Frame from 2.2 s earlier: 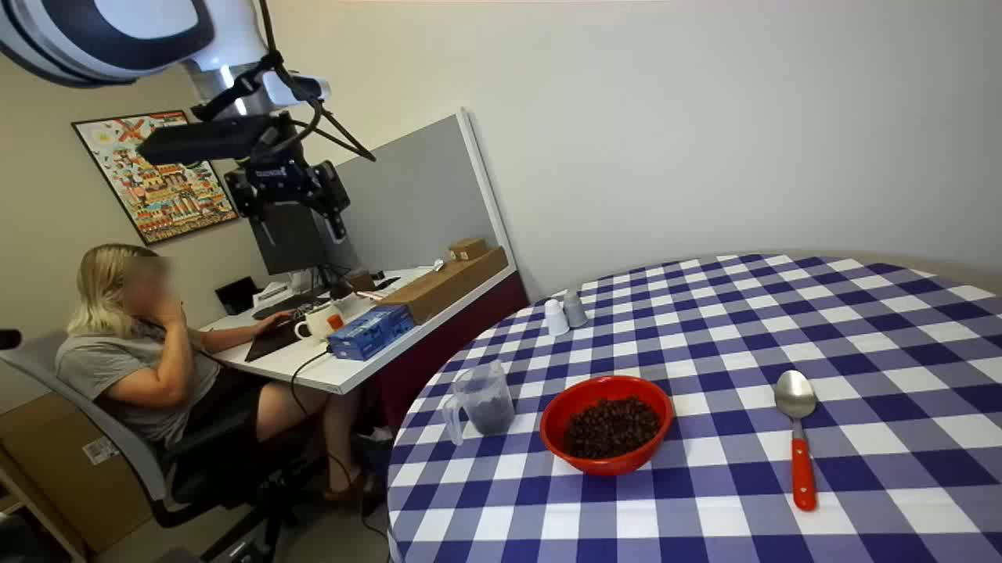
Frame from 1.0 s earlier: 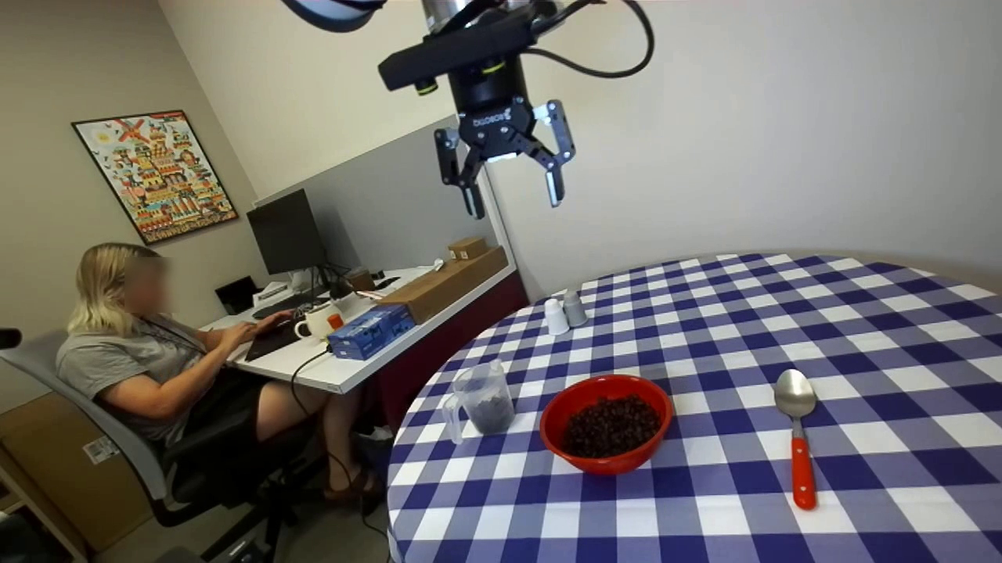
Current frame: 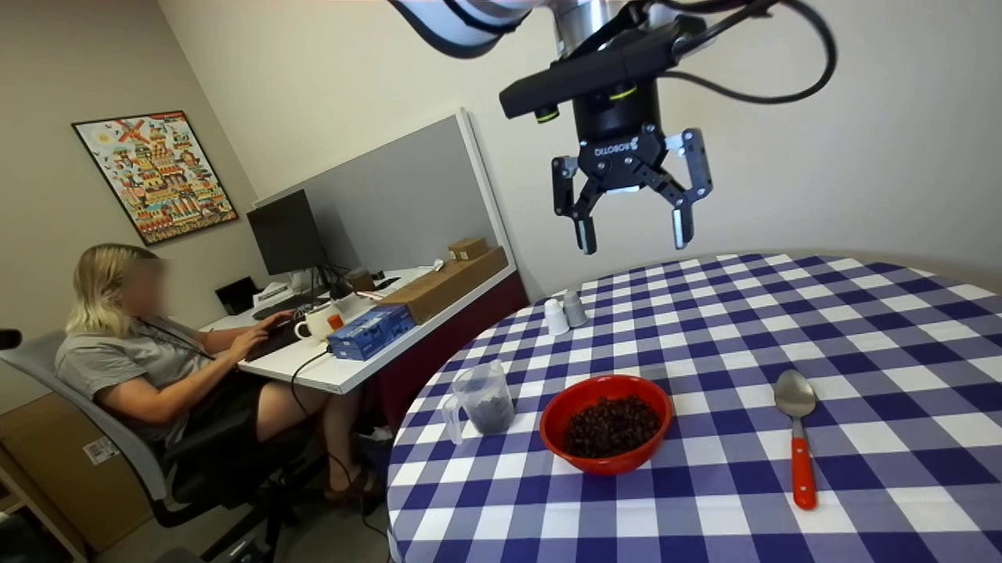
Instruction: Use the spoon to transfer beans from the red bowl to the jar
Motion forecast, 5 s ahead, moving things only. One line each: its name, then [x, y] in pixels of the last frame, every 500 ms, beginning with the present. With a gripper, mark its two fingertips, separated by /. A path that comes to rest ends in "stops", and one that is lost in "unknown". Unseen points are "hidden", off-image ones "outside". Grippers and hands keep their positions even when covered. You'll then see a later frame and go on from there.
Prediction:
spoon with red handle: [798, 435] [798, 435] [798, 435] [798, 435] [798, 435] [798, 435] [798, 435] [798, 435] [803, 435] [795, 422] [751, 383]
gripper: [681, 249]/[596, 255] [846, 279]/[707, 286] [916, 343]/[768, 347] [834, 388]/[720, 382] [845, 432]/[731, 421] [875, 478]/[756, 461] [894, 518]/[771, 492] [889, 504]/[774, 479] [848, 487]/[795, 477] [828, 478]/[806, 474] [761, 448]/[743, 446]

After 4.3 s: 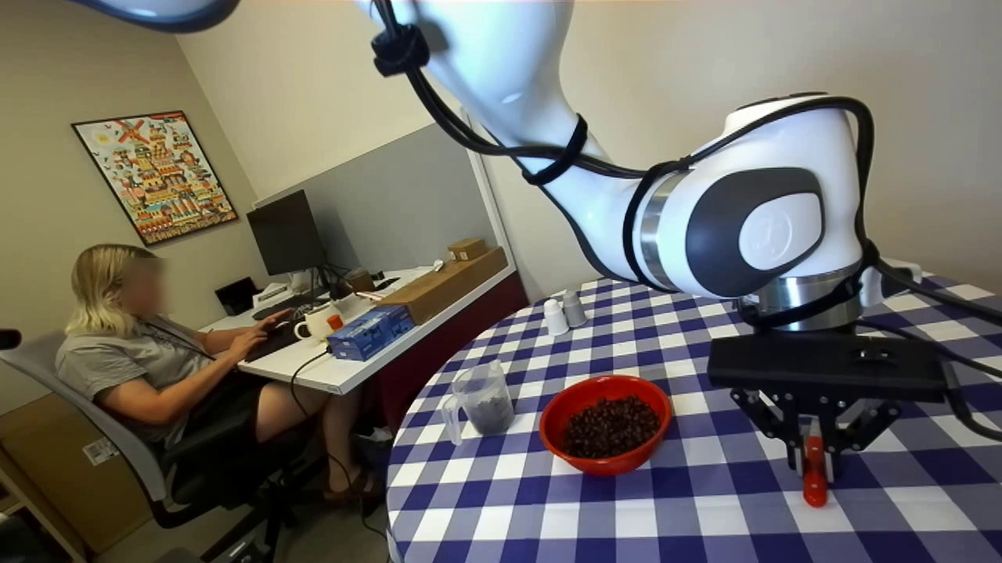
spoon with red handle: [809, 435] [766, 396] [722, 357] [680, 341] [639, 340] [598, 339] [606, 332] [627, 331] [651, 357] [644, 377] [640, 368]
gripper: [828, 478]/[806, 474] [792, 465]/[773, 462] [736, 396]/[718, 395] [692, 306]/[675, 309] [625, 304]/[611, 311] [614, 328]/[604, 338] [635, 315]/[628, 328] [651, 307]/[647, 321] [678, 334]/[675, 349] [670, 355]/[669, 370] [661, 343]/[662, 357]

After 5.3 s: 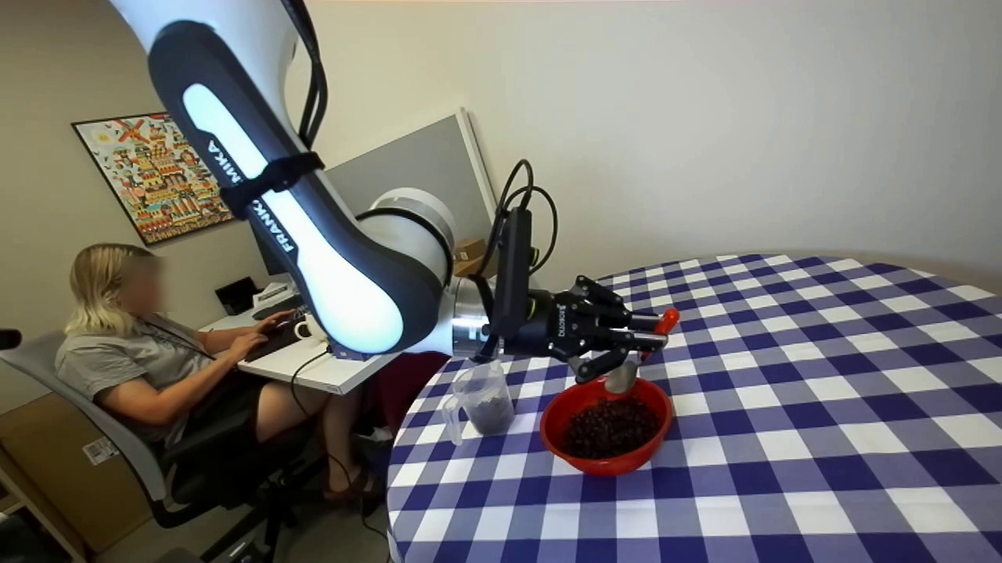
spoon with red handle: [640, 353] [644, 353] [631, 368] [621, 387] [614, 408] [608, 429] [607, 441] [613, 441] [618, 416] [626, 364] [636, 340]
gripper: [660, 327]/[662, 341] [666, 323]/[668, 337] [649, 344]/[652, 359] [637, 364]/[639, 378] [620, 407]/[618, 423] [613, 441]/[606, 458] [613, 457]/[602, 472] [617, 460]/[604, 472] [630, 438]/[617, 449] [644, 365]/[634, 379] [657, 325]/[649, 340]

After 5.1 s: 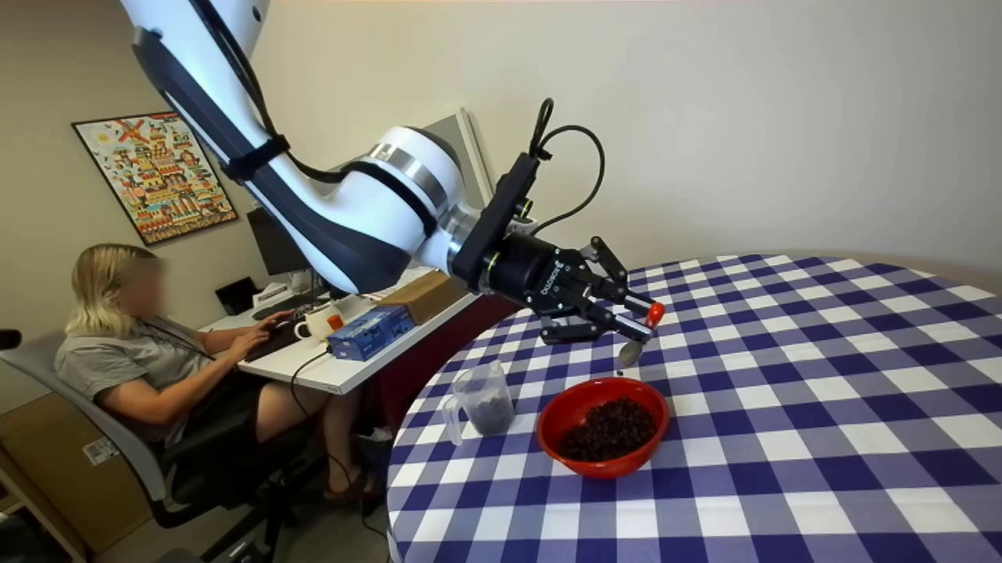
spoon with red handle: [639, 336] [635, 327] [630, 325] [631, 328] [636, 338] [624, 364] [613, 387] [605, 408] [597, 428] [588, 441] [572, 453]
gripper: [659, 318]/[652, 333] [650, 304]/[646, 319] [642, 296]/[641, 310] [641, 299]/[643, 312] [645, 304]/[648, 317] [639, 334]/[642, 348] [620, 362]/[622, 377] [621, 385]/[621, 401] [610, 429]/[603, 447] [593, 445]/[583, 462] [574, 461]/[562, 475]

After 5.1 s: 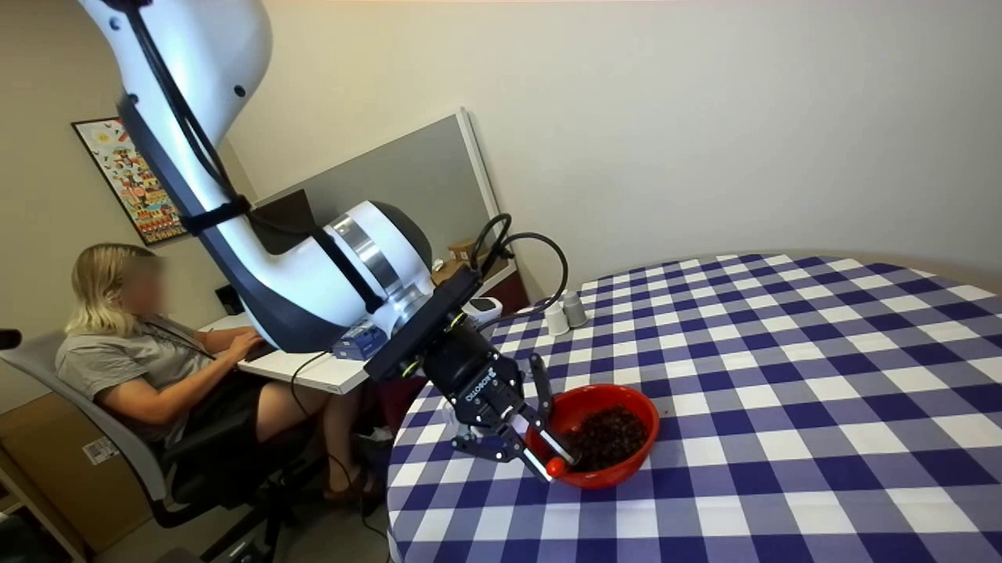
spoon with red handle: [570, 455] [542, 465] [522, 472] [517, 463] [514, 450] [511, 436] [512, 434] [512, 418] [499, 398] [485, 385] [477, 380]
red bowl: [593, 435] [579, 442] [554, 448] [549, 444] [546, 437] [543, 430] stops
gripper: [569, 463]/[557, 478] [539, 478]/[525, 487] [509, 490]/[494, 493] [505, 484]/[491, 483] [505, 465]/[492, 463] [501, 456]/[489, 453] [503, 455]/[490, 451] [502, 435]/[489, 432] [488, 419]/[475, 417] [474, 399]/[461, 398] [459, 390]/[446, 389]

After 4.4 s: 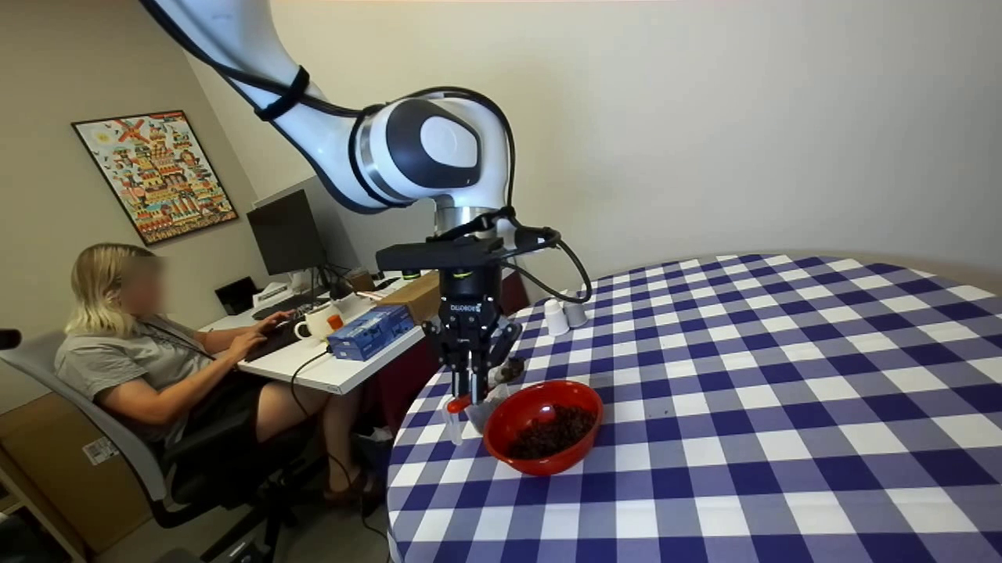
spoon with red handle: [487, 386] [479, 381] [471, 376] [472, 375] [476, 374] [478, 374] [478, 374] [481, 375] [485, 372] [491, 358] [499, 354]
gripper: [477, 404]/[464, 402] [462, 390]/[450, 389] [454, 390]/[442, 391] [467, 390]/[455, 393] [478, 387]/[466, 393] [478, 381]/[467, 388] [481, 377]/[471, 386] [491, 373]/[482, 384] [495, 363]/[488, 375] [497, 346]/[492, 358] [494, 361]/[488, 374]

